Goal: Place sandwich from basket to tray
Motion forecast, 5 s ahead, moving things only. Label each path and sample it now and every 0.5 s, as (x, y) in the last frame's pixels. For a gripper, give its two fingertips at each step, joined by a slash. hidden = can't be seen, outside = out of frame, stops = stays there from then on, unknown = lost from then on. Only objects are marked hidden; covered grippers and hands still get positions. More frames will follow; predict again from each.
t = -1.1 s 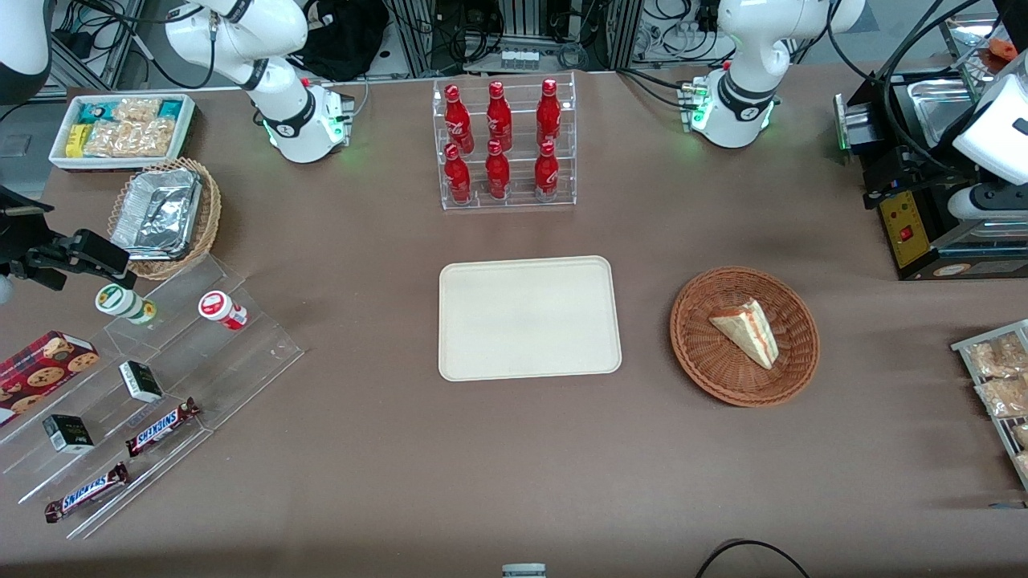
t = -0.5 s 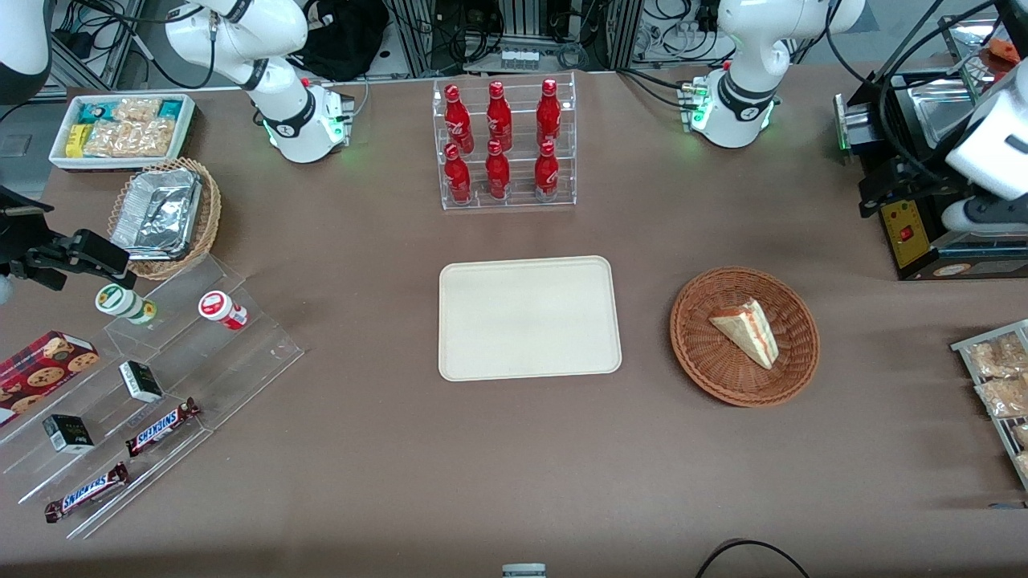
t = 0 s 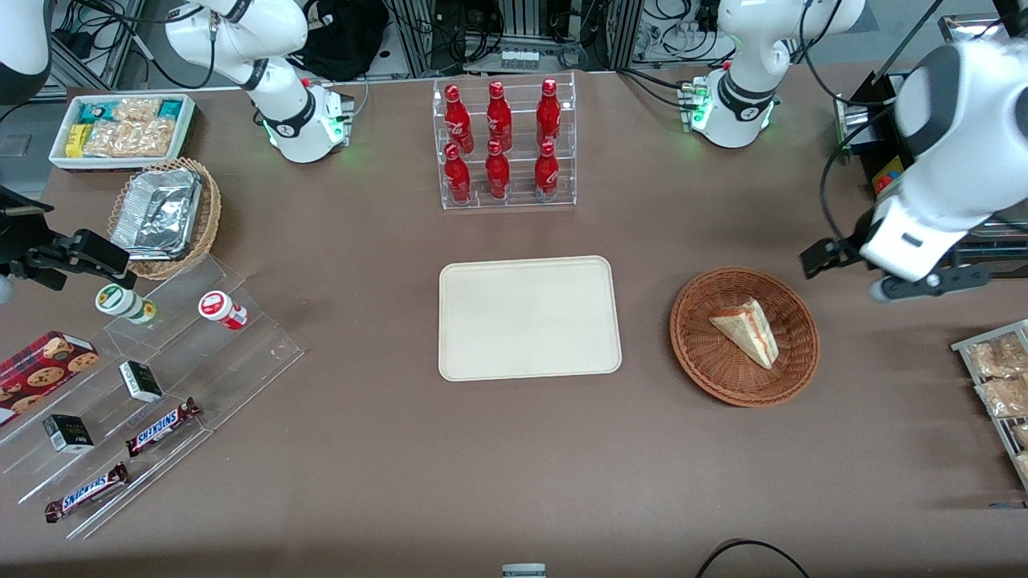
triangular sandwich: (747, 331) (747, 331) (747, 331) (747, 331) (730, 323) (695, 308) (642, 297) (565, 301) (539, 307) (530, 307) (525, 307)
gripper: (809, 273)/(865, 263) (769, 314)/(807, 288) (745, 332)/(774, 304) (739, 331)/(765, 304) (742, 322)/(753, 312) (728, 287)/(739, 280) (630, 269)/(642, 265) (559, 276)/(566, 275) (533, 287)/(540, 287) (520, 288)/(535, 287) (510, 287)/(554, 283)

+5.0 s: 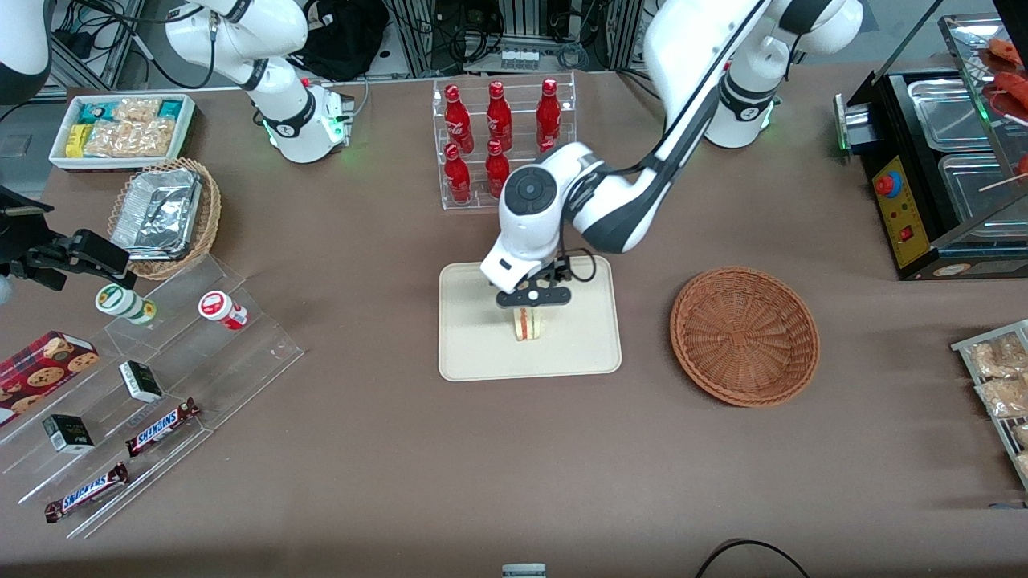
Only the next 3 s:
gripper: (509, 288)/(552, 285) (603, 262)/(654, 246) (735, 243)/(791, 220) (805, 221)/(867, 203) (846, 189)/(913, 179) (847, 185)/(914, 179) (860, 212)/(930, 208)

